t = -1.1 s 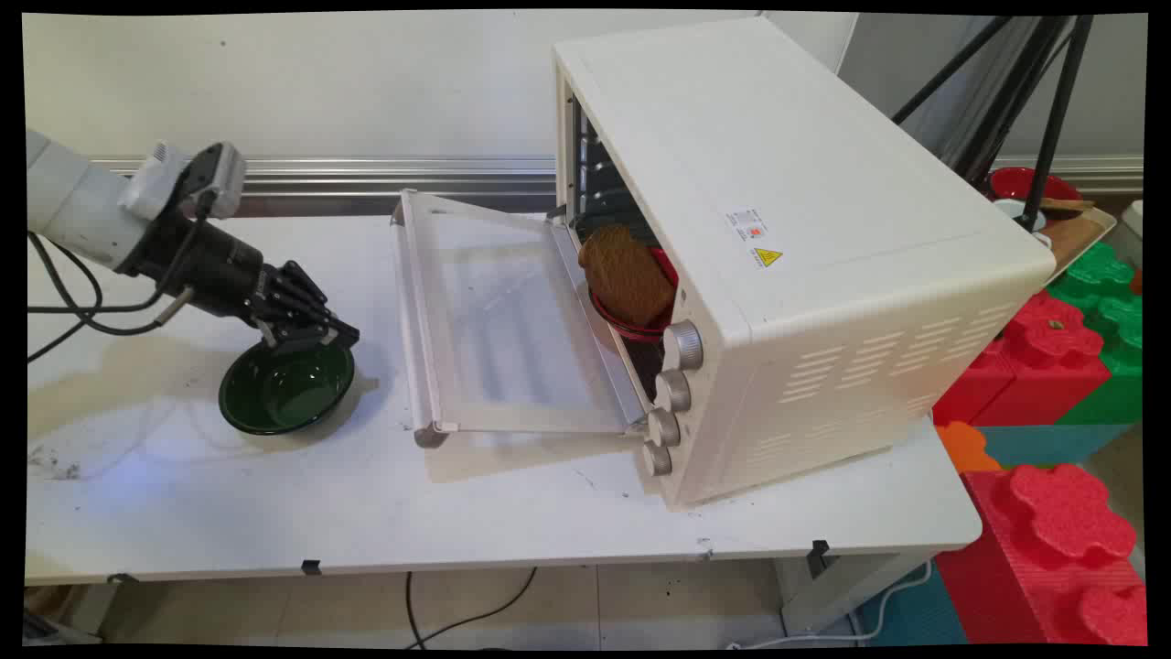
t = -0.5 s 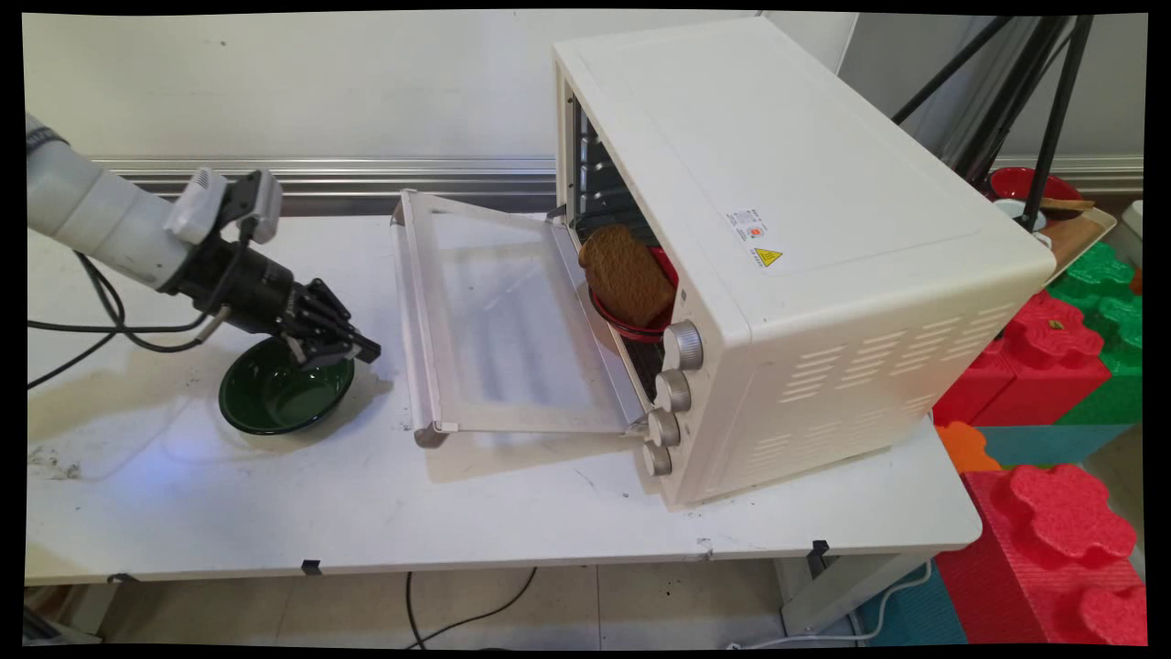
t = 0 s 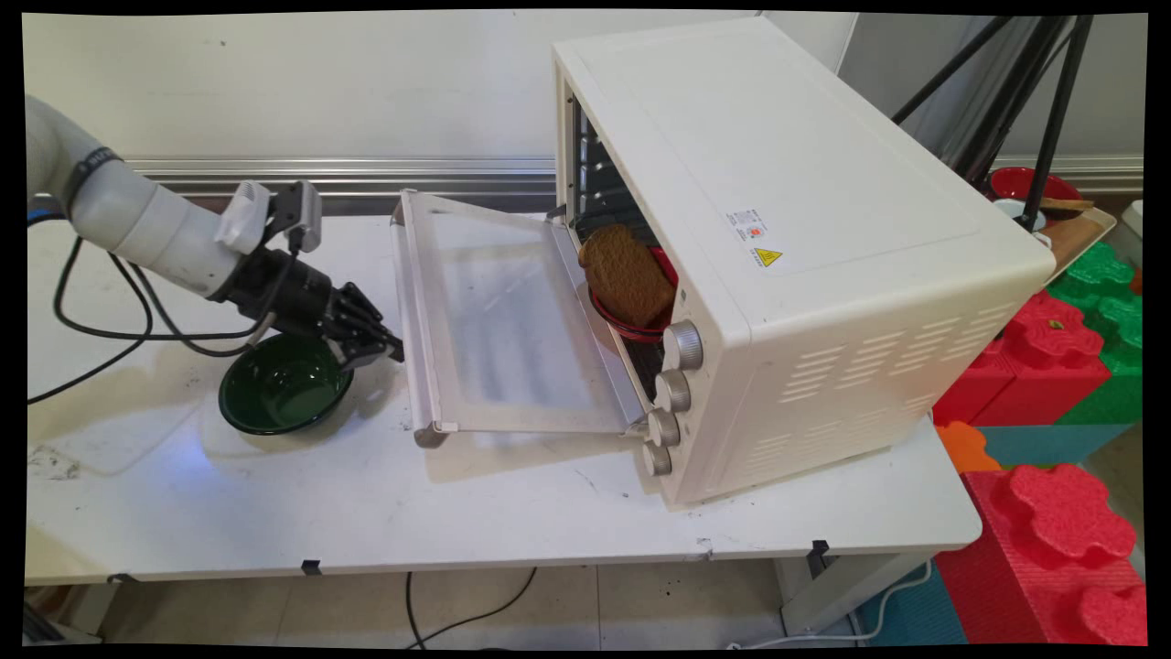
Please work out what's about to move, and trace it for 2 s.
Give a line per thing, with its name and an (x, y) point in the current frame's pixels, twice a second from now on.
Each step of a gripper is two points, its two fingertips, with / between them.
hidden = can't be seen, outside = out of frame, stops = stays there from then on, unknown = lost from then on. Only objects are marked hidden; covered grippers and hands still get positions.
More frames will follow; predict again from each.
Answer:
glass oven door: (507, 315) (508, 309) (514, 297) (527, 280) (576, 259)
black robot gripper: (399, 357)/(403, 346) (421, 340)/(423, 329) (439, 319)/(442, 309) (458, 285)/(462, 276) (481, 241)/(484, 230)

